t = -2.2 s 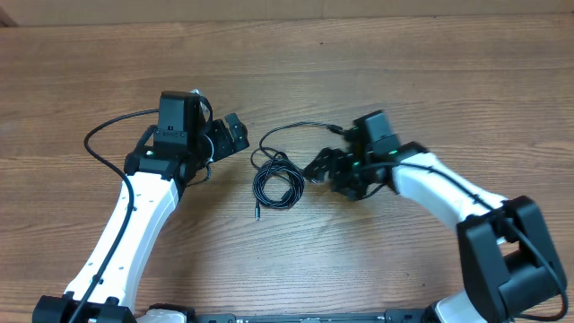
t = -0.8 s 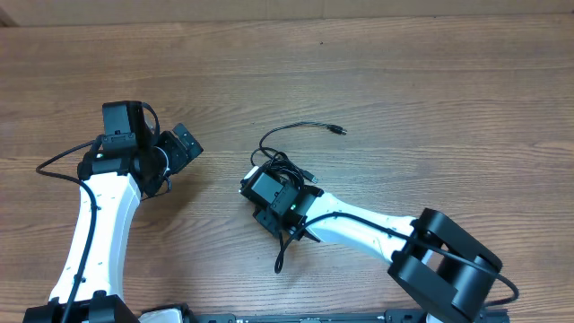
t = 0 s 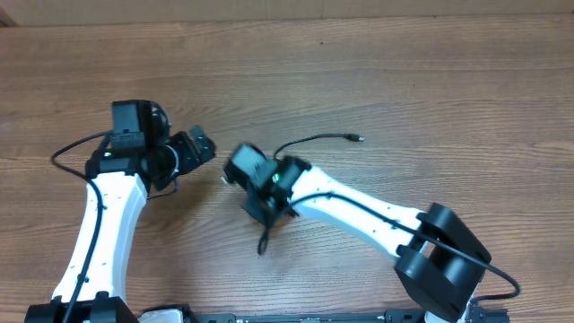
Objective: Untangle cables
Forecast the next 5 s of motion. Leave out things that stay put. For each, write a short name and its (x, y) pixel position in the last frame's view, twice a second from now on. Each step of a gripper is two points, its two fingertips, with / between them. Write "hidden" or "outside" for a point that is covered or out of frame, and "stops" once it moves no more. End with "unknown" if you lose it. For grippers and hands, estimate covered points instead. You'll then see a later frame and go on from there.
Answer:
tangled black cable bundle: (278, 175) (268, 168) (273, 161) (278, 149) (279, 144) (280, 144) (284, 143) (290, 142) (294, 143) (286, 166) (274, 193)
robot's left gripper: (182, 168)/(216, 146) (196, 162)/(226, 149) (214, 156)/(241, 148) (232, 157)/(250, 147) (259, 170)/(269, 149) (267, 157)/(272, 133) (287, 158)/(290, 144) (293, 149)/(296, 137) (297, 146)/(297, 146) (253, 181)/(253, 181) (232, 177)/(234, 174)
robot's right gripper: (262, 200)/(262, 200) (263, 151)/(263, 151) (264, 137)/(264, 137) (273, 119)/(273, 119) (272, 110)/(272, 110) (273, 111)/(273, 111) (274, 111)/(274, 111) (273, 111)/(273, 111) (280, 110)/(280, 110) (328, 124)/(328, 124) (331, 134)/(339, 138)

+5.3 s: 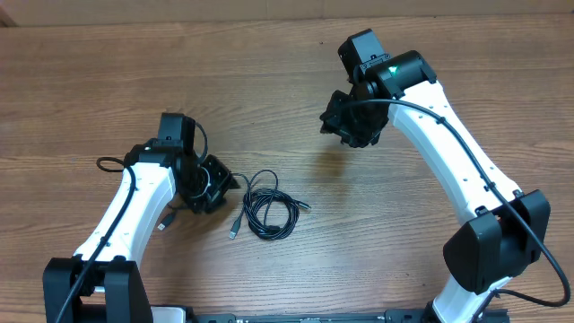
tangled black cable bundle: (266, 210) (268, 211) (269, 212) (274, 213) (249, 176) (247, 168) (247, 164) (241, 150) (239, 140) stops
robot's left gripper: (228, 201)/(239, 188) (237, 208)/(255, 201) (239, 206)/(255, 201) (255, 211)/(255, 211) (230, 165)/(235, 166) (220, 171)/(252, 167) (226, 184)/(247, 167) (228, 176)/(229, 176) (214, 139)/(215, 139) (218, 143)/(218, 143) (222, 143)/(223, 143)
robot's right gripper: (325, 131)/(342, 139) (323, 129)/(342, 137) (323, 129)/(343, 137) (323, 129)/(343, 137) (322, 126)/(342, 135) (322, 124)/(345, 134) (322, 124)/(347, 134) (322, 127)/(349, 135) (281, 122)/(305, 123) (260, 132)/(274, 131) (250, 133)/(262, 133)

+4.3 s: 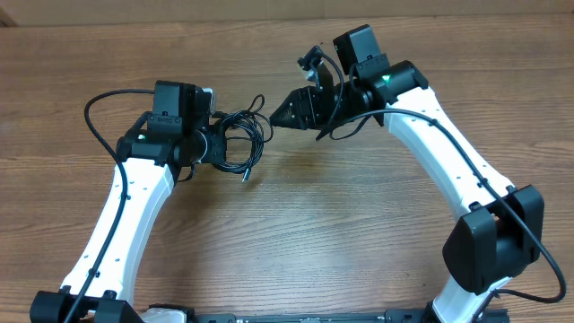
tangled black cable bundle: (241, 140) (241, 141) (242, 137) (243, 133) (241, 127) (239, 120) (251, 136) (248, 138) (248, 138) (248, 138) (245, 129)
robot's left gripper: (217, 143)/(218, 143) (221, 143)/(221, 143) (223, 143)/(223, 143) (224, 143)/(224, 143) (221, 136)/(221, 136) (223, 130)/(223, 130) (230, 139)/(230, 139) stops
robot's right gripper: (273, 123)/(288, 123) (251, 134)/(263, 133) (247, 129)/(257, 130) (249, 132)/(249, 132) (272, 148)/(272, 148) (284, 137)/(298, 132) (275, 109)/(290, 102) (260, 117)/(271, 111) (262, 115)/(272, 110) (265, 115)/(268, 113) (269, 113)/(269, 113)

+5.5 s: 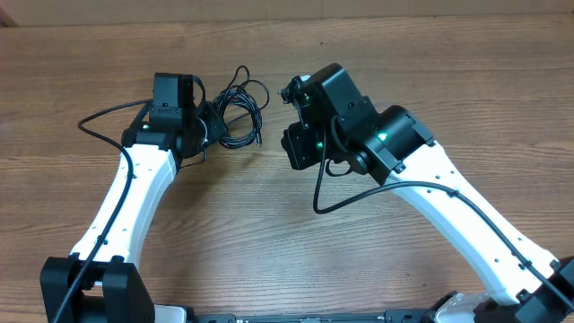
tangled black cable bundle: (239, 113) (248, 119) (255, 118) (255, 106) (256, 99) (260, 95) (264, 93) (265, 90) (264, 98) (269, 116) (271, 123)
robot's left gripper: (217, 126)/(217, 126) (226, 127)/(226, 127) (239, 121)/(240, 121) (241, 120)/(241, 120) (248, 94)/(248, 94) (253, 96)/(253, 96) (254, 87)/(254, 87) (266, 73)/(266, 73) (257, 103)/(257, 103) (257, 124)/(257, 124) (260, 126)/(260, 126)
robot's right gripper: (287, 143)/(287, 143) (270, 116)/(286, 109) (265, 137)/(274, 135) (257, 121)/(257, 121) (268, 129)/(268, 129) (279, 119)/(279, 119) (269, 128)/(270, 128) (271, 124)/(272, 124) (281, 119)/(281, 119) (301, 132)/(306, 132) (307, 138)/(317, 138)

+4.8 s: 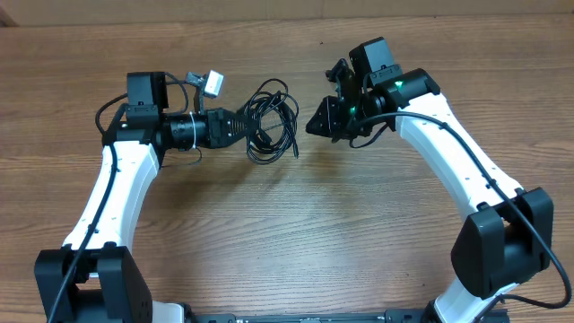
tangled black cable bundle: (271, 123) (272, 123) (274, 125) (280, 130) (288, 135) (285, 131) (282, 128) (283, 130) (280, 137) (281, 144) (282, 151)
robot's left gripper: (258, 125)/(258, 125) (259, 125)/(259, 125) (263, 127)/(263, 127) (275, 133)/(275, 133) (276, 140)/(276, 140) (264, 130)/(264, 130) (275, 132)/(275, 132) (280, 135)/(280, 135) (278, 138)/(278, 139) (283, 140)/(283, 141) (286, 142)/(286, 142)
robot's right gripper: (309, 130)/(317, 131) (311, 131)/(326, 130) (282, 118)/(298, 119) (276, 109)/(283, 112) (298, 120)/(298, 120) (317, 127)/(326, 127) (295, 121)/(307, 125) (291, 122)/(304, 129) (282, 122)/(295, 129) (292, 123)/(303, 130) (305, 139)/(305, 139)

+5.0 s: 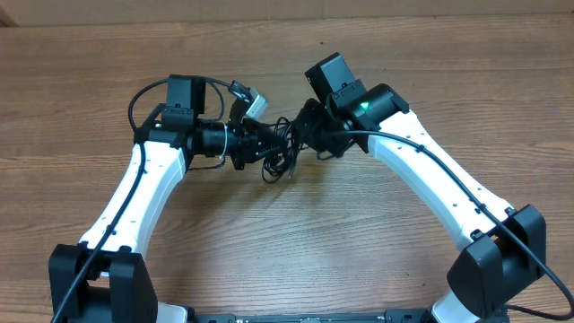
tangled black cable bundle: (282, 151) (289, 155) (258, 137) (269, 143) (290, 154) (294, 154) (292, 160) (298, 165) stops
robot's left gripper: (286, 142)/(286, 142) (264, 131)/(265, 131) (226, 128)/(226, 128) (266, 141)/(266, 141) (278, 142)/(278, 142) (282, 143)/(282, 143) (288, 144)/(288, 144) (289, 146)/(289, 146) (276, 132)/(277, 132) (271, 132)/(271, 132) (237, 132)/(237, 132)
robot's right gripper: (305, 139)/(305, 139) (327, 173)/(327, 173) (380, 169)/(384, 170) (324, 145)/(342, 153) (293, 130)/(315, 149) (296, 124)/(320, 151) (299, 146)/(303, 151) (309, 159)/(309, 159) (328, 171)/(328, 171) (324, 168)/(325, 168) (352, 181)/(352, 181)

